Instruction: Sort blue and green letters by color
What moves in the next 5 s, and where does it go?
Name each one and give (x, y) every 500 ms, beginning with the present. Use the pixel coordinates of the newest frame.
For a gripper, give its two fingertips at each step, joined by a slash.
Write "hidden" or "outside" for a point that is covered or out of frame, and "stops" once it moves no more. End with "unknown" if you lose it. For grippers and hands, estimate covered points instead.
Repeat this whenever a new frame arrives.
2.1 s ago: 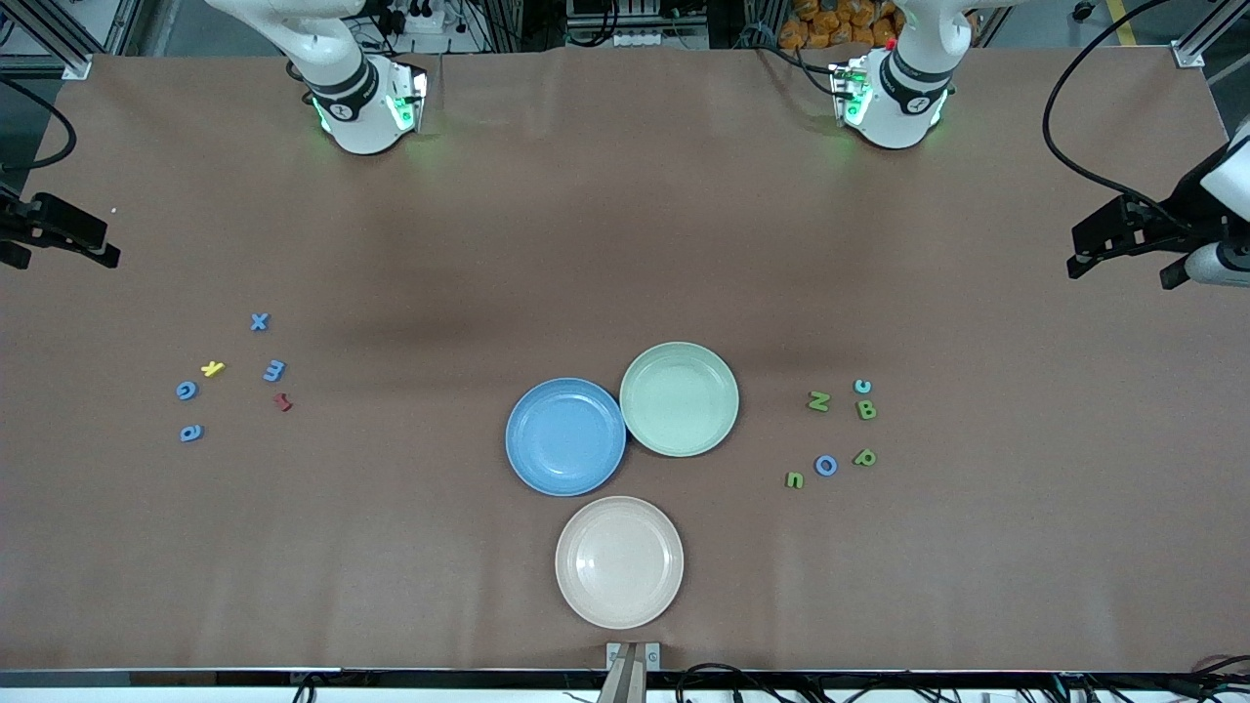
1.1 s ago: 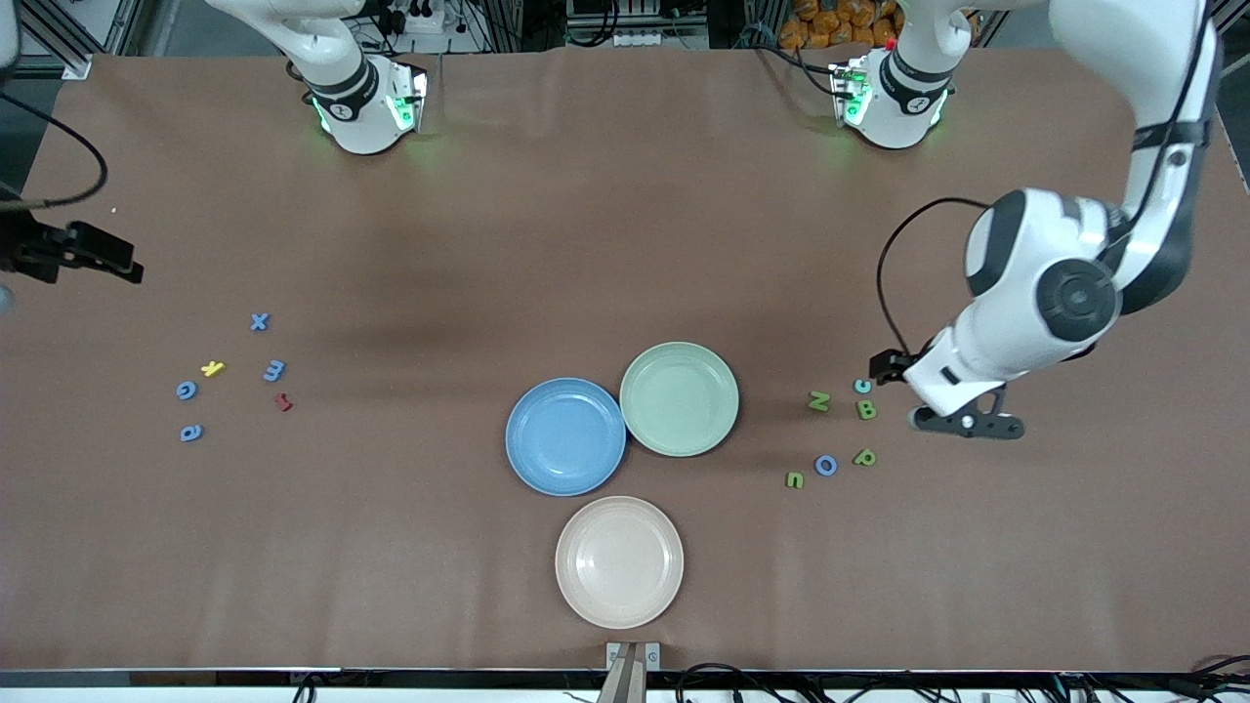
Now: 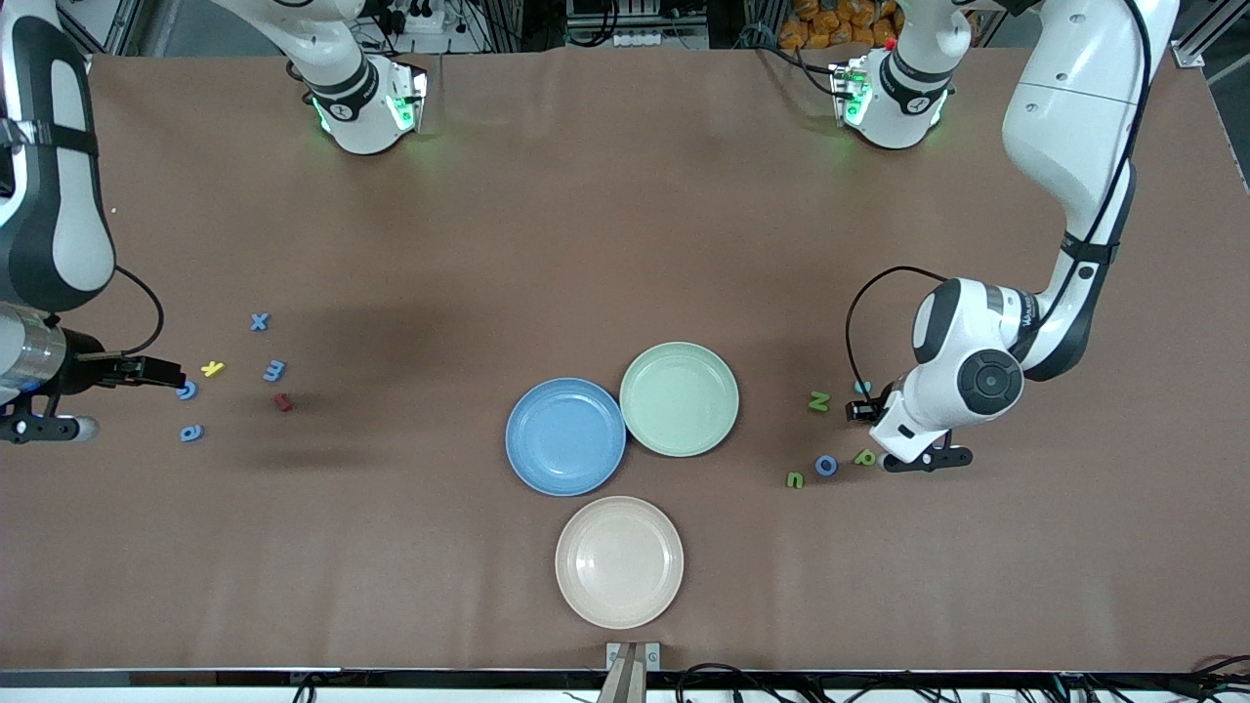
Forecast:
robot's left gripper: (856, 416)/(892, 412) (855, 415)/(888, 411) (854, 416)/(882, 413) (859, 417)/(874, 415) (860, 430)/(876, 429) (777, 409)/(793, 408) (688, 402)/(704, 404) (671, 409)/(714, 413) (777, 425)/(831, 433) (792, 398)/(843, 410) (795, 390)/(841, 403)
robot's right gripper: (118, 381)/(180, 382) (152, 416)/(207, 406) (171, 435)/(221, 417) (175, 433)/(222, 414) (184, 435)/(230, 418) (177, 440)/(225, 423) (176, 441)/(223, 425) (176, 440)/(222, 425) (184, 437)/(203, 430) (210, 449)/(229, 440) (286, 466)/(307, 459)

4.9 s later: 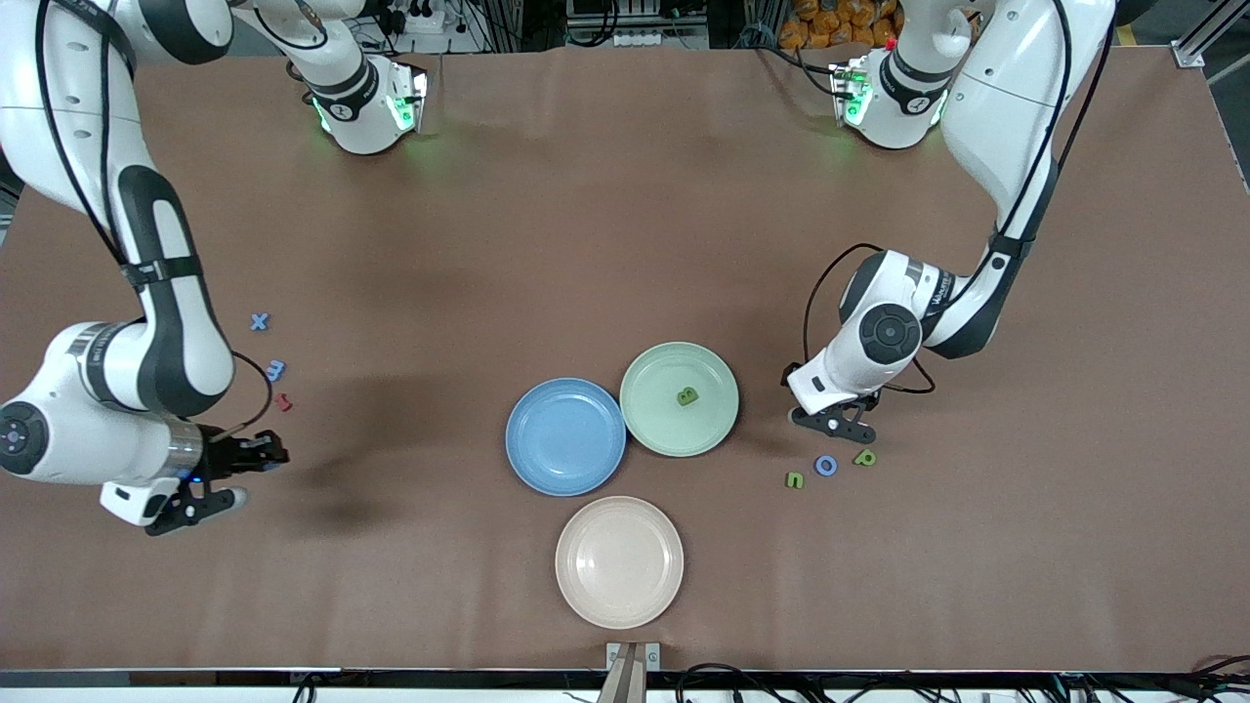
blue lowercase letter g: hidden hidden (498, 451) (541, 449) stops
robot's left gripper: (795, 391)/(842, 404) (805, 394)/(835, 402) (787, 404)/(806, 409) (678, 388)/(698, 392) (676, 409)/(727, 418) (754, 447)/(807, 460) (801, 467)/(841, 473) (786, 472)/(821, 479) (786, 477)/(818, 483) (785, 477)/(815, 483) (792, 480)/(807, 483)
robot's right gripper: (266, 464)/(286, 457) (365, 455)/(385, 452) (480, 454)/(499, 455) (514, 441)/(547, 448) (404, 454)/(449, 458) (283, 441)/(331, 435) (235, 382)/(284, 383) (225, 359)/(268, 367) (262, 367)/(305, 376) stops

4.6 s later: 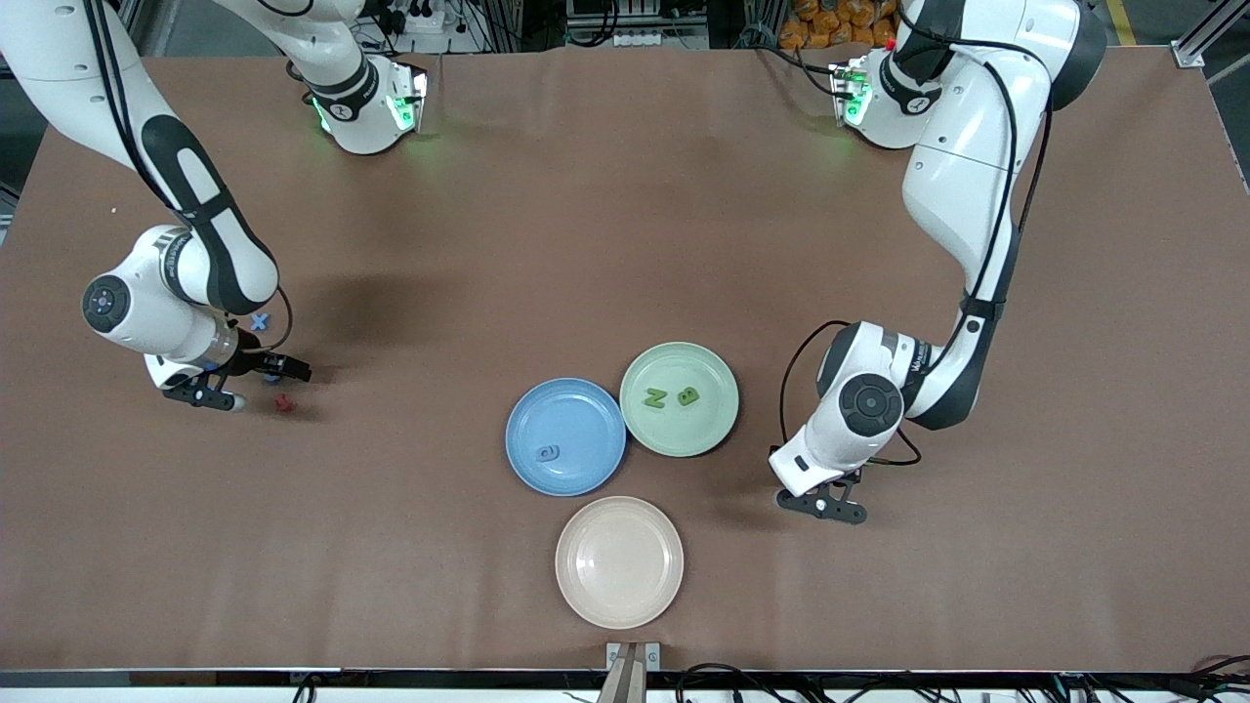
blue letter m: (273, 371) (273, 371) (273, 372) (276, 375) (300, 385) (364, 394) (459, 431) (523, 448) (568, 442) (580, 439) (580, 439)
robot's left gripper: (787, 477)/(813, 482) (792, 480)/(807, 483) (765, 468)/(779, 471) (695, 426)/(710, 426) (682, 423)/(717, 421) (787, 454)/(843, 459) (842, 443)/(891, 469) (835, 437)/(878, 467) (851, 447)/(876, 465) (853, 455)/(867, 465) (820, 459)/(835, 467)
robot's right gripper: (263, 367)/(306, 375) (259, 367)/(303, 375) (262, 368)/(303, 374) (266, 372)/(280, 373) (296, 381)/(310, 381) (358, 394)/(371, 396) (455, 435)/(465, 441) (516, 442)/(526, 450) (524, 415)/(553, 438) (420, 399)/(462, 408) (253, 396)/(300, 386)

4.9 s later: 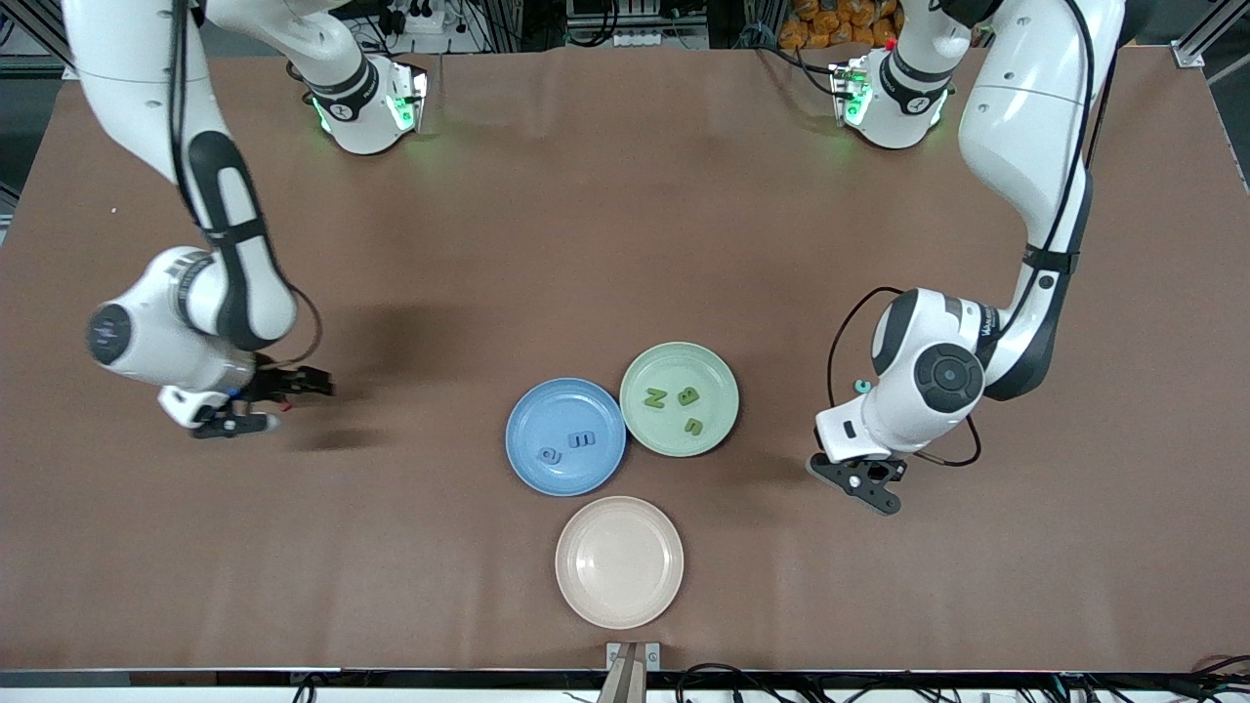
blue round letter G: hidden (185, 391) (185, 391) (185, 391) (183, 392) (182, 392) hidden hidden (512, 441) (519, 430) (533, 418)
robot's left gripper: (831, 461)/(846, 469) (741, 429)/(757, 434) (688, 406)/(704, 409) (681, 421)/(734, 425) (831, 389)/(903, 389) (978, 343)/(1060, 335) (1032, 310)/(1113, 299) (1034, 308)/(1113, 297) (1063, 307)/(1143, 294) (1088, 305)/(1168, 291) (1078, 305)/(1156, 292)
robot's right gripper: (286, 396)/(332, 390) (190, 384)/(238, 370) (164, 381)/(213, 369) (159, 394)/(207, 383) (165, 396)/(207, 386) (172, 394)/(190, 389) (222, 410)/(239, 404) (346, 427)/(363, 426) (484, 429)/(500, 439) (510, 433)/(531, 451) (441, 425)/(485, 447)

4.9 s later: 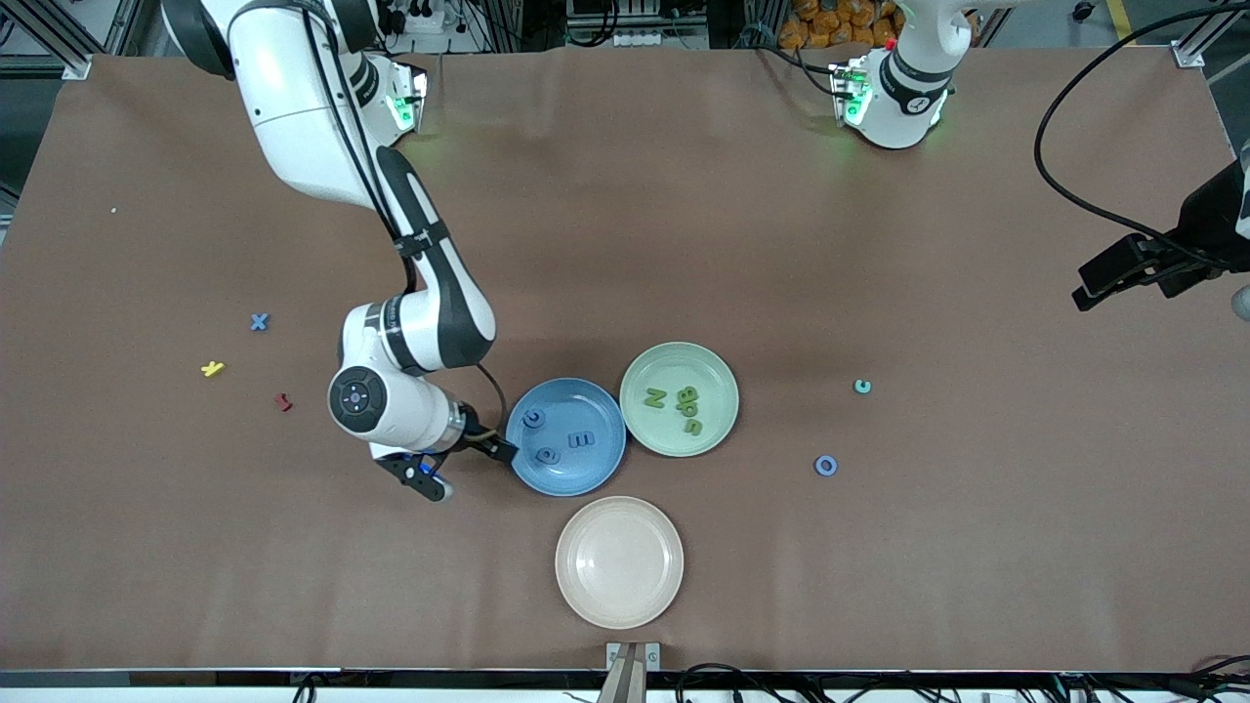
blue letter X: (260, 322) hidden hidden hidden hidden hidden hidden (262, 327) (275, 349) (392, 379) (488, 415)
robot's left gripper: (1080, 304)/(1159, 291) (1071, 304)/(1149, 292) (1066, 305)/(1143, 293) (1065, 305)/(1142, 293) (1060, 305)/(1137, 292) (1059, 305)/(1136, 292) (1057, 306)/(1133, 292) (1058, 306)/(1134, 292) (1064, 306)/(1141, 294) (1077, 299)/(1157, 289) (1082, 287)/(1164, 278)
robot's right gripper: (466, 423)/(508, 449) (362, 411)/(409, 421) (318, 370)/(365, 367) (247, 347)/(290, 335) (246, 332)/(288, 319) (245, 323)/(286, 310) (254, 321)/(277, 313) (257, 323)/(272, 318) (247, 342)/(262, 337) (396, 370)/(410, 367) (514, 420)/(524, 420)

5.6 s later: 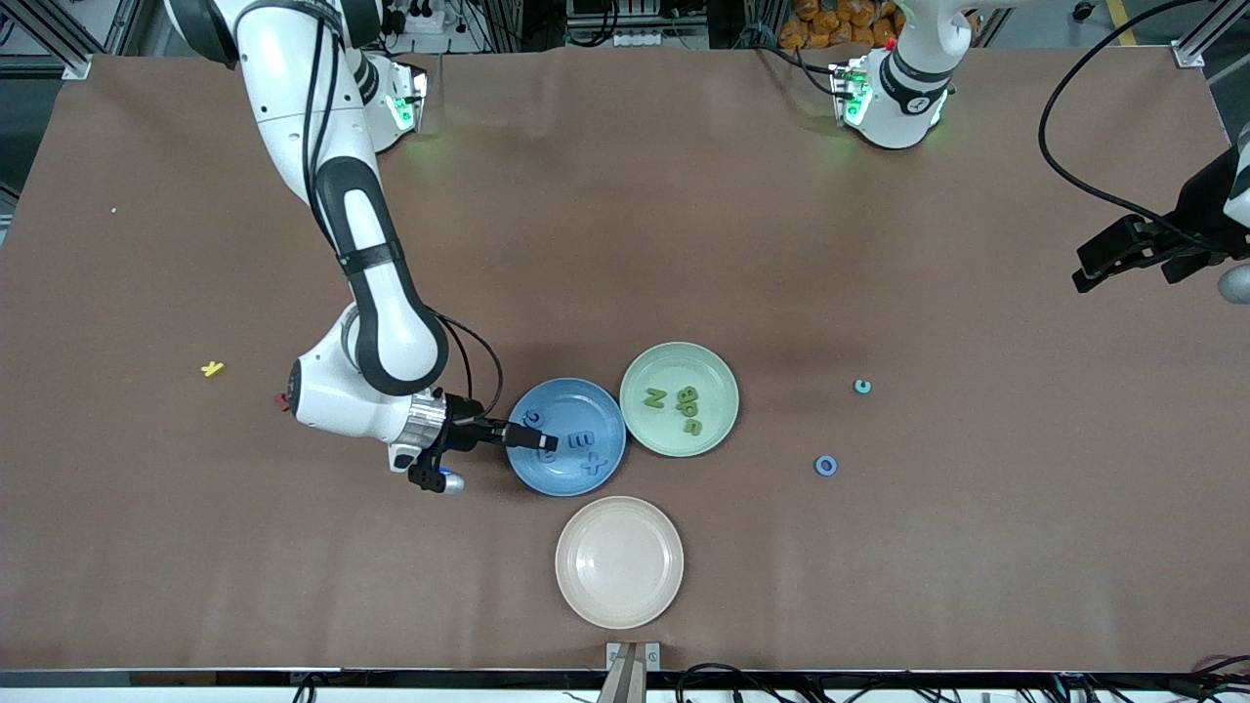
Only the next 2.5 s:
robot's right gripper: (533, 438)/(559, 443) (428, 450)/(464, 452) (342, 444)/(382, 439) (285, 431)/(334, 423) (249, 380)/(308, 372) (206, 301)/(278, 292)

